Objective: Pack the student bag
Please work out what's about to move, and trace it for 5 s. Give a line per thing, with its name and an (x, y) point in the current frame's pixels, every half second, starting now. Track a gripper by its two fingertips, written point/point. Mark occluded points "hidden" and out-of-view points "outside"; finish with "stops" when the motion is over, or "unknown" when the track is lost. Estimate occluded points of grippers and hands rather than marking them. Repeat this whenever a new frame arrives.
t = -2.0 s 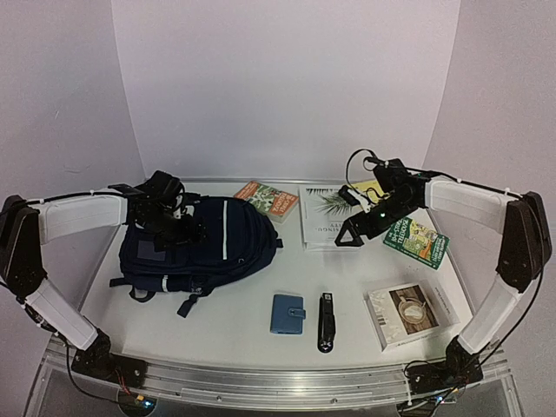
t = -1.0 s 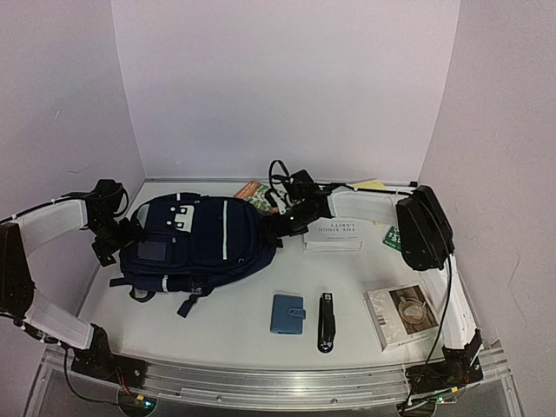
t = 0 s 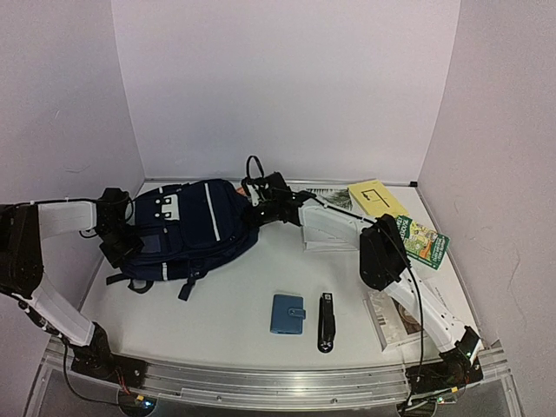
navy backpack: (189, 231) (196, 234) (203, 236) (209, 238) stops
orange paperback book: (266, 201) (274, 196) (283, 192) (289, 189) stops
robot's left gripper: (124, 263)/(140, 251) (143, 232)/(155, 223) (165, 219)/(169, 217) (147, 257)/(155, 250) (150, 265)/(174, 253) (169, 271)/(191, 268) (176, 273)/(188, 266) (180, 273)/(190, 267) (181, 272)/(191, 266) (181, 272)/(187, 268) (183, 272)/(183, 272)
robot's right gripper: (243, 219)/(245, 218) (260, 209)/(262, 209) (278, 212)/(279, 212) (264, 232)/(280, 230) (245, 244)/(259, 233) (224, 289)/(232, 280) (212, 289)/(215, 284) (215, 293)/(218, 287) (214, 290)/(218, 284) (220, 285)/(220, 285) (227, 279)/(227, 279)

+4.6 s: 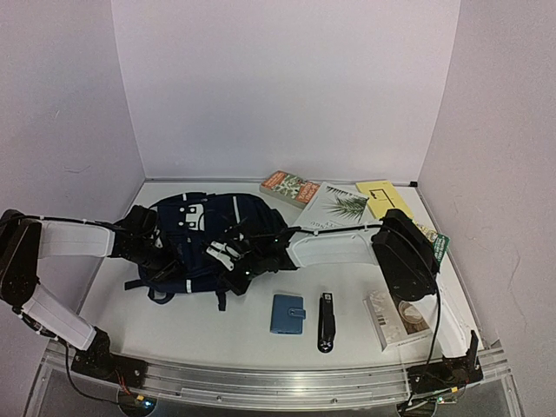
navy backpack: (208, 242) (208, 241) (208, 241) (207, 241) (206, 241) (205, 242) (204, 242) (200, 242) stops
robot's left gripper: (181, 273)/(185, 269) (183, 272)/(183, 272) (179, 272)/(179, 271) (179, 272)/(179, 271) (178, 271)/(178, 271) (177, 271)/(177, 271) (177, 272)/(177, 272) (172, 272)/(173, 271) (162, 271)/(163, 271) (159, 270)/(175, 260) (169, 270)/(194, 272)
robot's right gripper: (222, 283)/(222, 283) (228, 280)/(229, 279) (245, 282)/(248, 280) (228, 271)/(238, 265) (219, 284)/(232, 277) (223, 279)/(225, 279) (227, 271)/(227, 271) (230, 274)/(231, 273) (242, 294)/(250, 288) (220, 283)/(232, 280) (244, 279)/(257, 278)

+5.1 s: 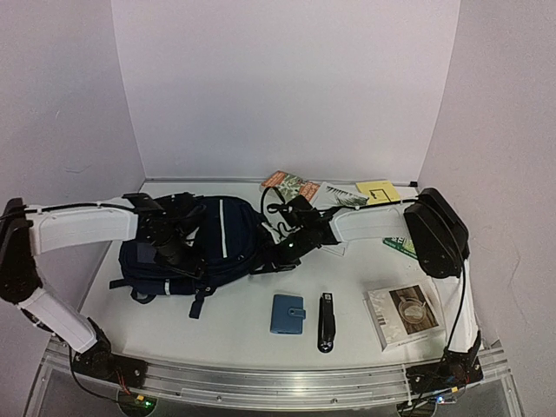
robot's left gripper: (178, 266)/(203, 273) (175, 263)/(195, 279) (166, 282)/(177, 304) (169, 283)/(173, 293) (176, 273)/(177, 274) (183, 265)/(184, 266) (192, 266)/(193, 267) (197, 268)/(198, 268) (195, 264)/(196, 264) stops
robot's right gripper: (251, 273)/(263, 272) (251, 271)/(263, 271) (250, 271)/(263, 271) (249, 270)/(261, 272) (246, 269)/(259, 272) (229, 272)/(241, 272) (225, 265)/(239, 262) (224, 260)/(238, 255) (233, 260)/(233, 260) (237, 255)/(237, 255) (236, 255)/(236, 255)

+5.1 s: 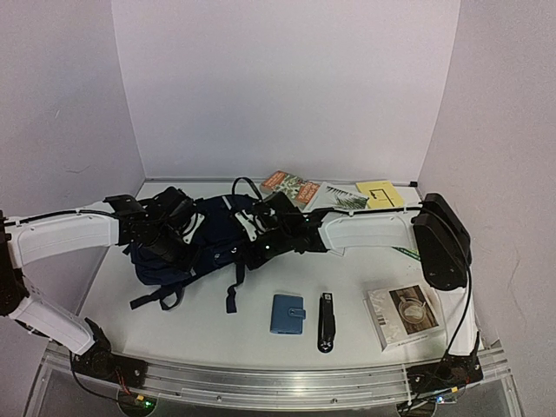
navy backpack: (201, 236) (200, 237) (198, 239) (196, 240) (198, 241) (202, 242) (207, 242) (211, 242) (211, 242) (209, 244) (206, 249)
robot's left gripper: (193, 262)/(194, 263) (165, 256)/(168, 257) (188, 241)/(205, 255) (214, 262)/(225, 280) (215, 277)/(217, 282) (194, 272)/(195, 273) (172, 266)/(177, 272) (196, 253)/(209, 277) (217, 280)/(224, 297) (208, 282)/(209, 283) (178, 264)/(188, 281)
robot's right gripper: (238, 257)/(238, 257) (255, 258)/(256, 258) (242, 277)/(242, 276) (240, 278)/(240, 278) (242, 276)/(243, 276) (268, 264)/(268, 264) (246, 292)/(246, 292) (238, 288)/(238, 288) (238, 287)/(238, 287) (256, 275)/(257, 275) (259, 273)/(259, 273)

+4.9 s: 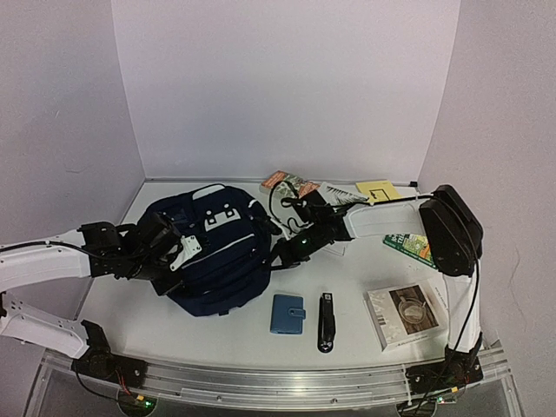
navy backpack: (207, 248) (200, 256) (200, 257) (200, 259) (198, 258) (200, 251) (194, 232) stops
robot's left gripper: (176, 265)/(184, 279) (211, 269)/(222, 293) (213, 278)/(214, 280) (200, 275)/(200, 276) (192, 267)/(192, 268) (194, 254)/(194, 255) (204, 236)/(205, 237) (204, 233)/(218, 247) (255, 210)/(279, 216) (263, 198)/(283, 195) (284, 224)/(303, 221)
robot's right gripper: (265, 269)/(265, 269) (247, 283)/(247, 283) (261, 275)/(261, 275) (267, 257)/(267, 257) (265, 250)/(265, 250) (269, 245)/(277, 244) (290, 217)/(307, 215) (339, 223)/(359, 228) (344, 226)/(364, 234) (342, 223)/(361, 231) (340, 228)/(357, 237)

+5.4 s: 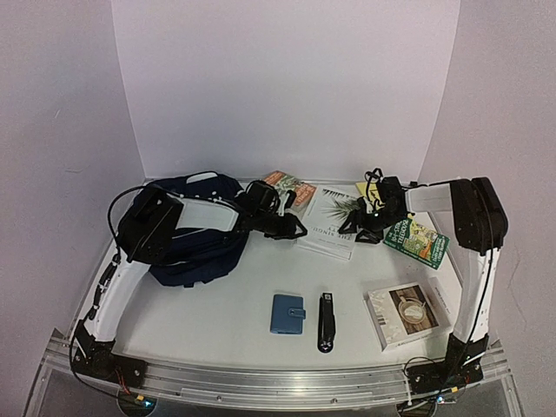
white book with palm leaf: (332, 222) (336, 214) (327, 216) (323, 222) (328, 241) (326, 240) (323, 236) (318, 207) (315, 201) (312, 204) (308, 199)
robot's left gripper: (299, 235)/(307, 234) (305, 222)/(305, 222) (294, 220)/(294, 220) (279, 217)/(280, 216) (278, 229)/(278, 230) (271, 227)/(271, 227) (268, 224)/(268, 224) (232, 204)/(245, 205) (248, 228)/(258, 227) (268, 227)/(271, 228) (268, 225)/(269, 224)
robot's right gripper: (340, 232)/(355, 240) (339, 231)/(356, 241) (337, 223)/(355, 235) (367, 202)/(379, 208) (367, 217)/(369, 217) (368, 214)/(363, 210) (354, 216)/(349, 213) (352, 188)/(351, 188) (348, 181)/(348, 181) (345, 184)/(344, 185) (344, 181)/(337, 188)

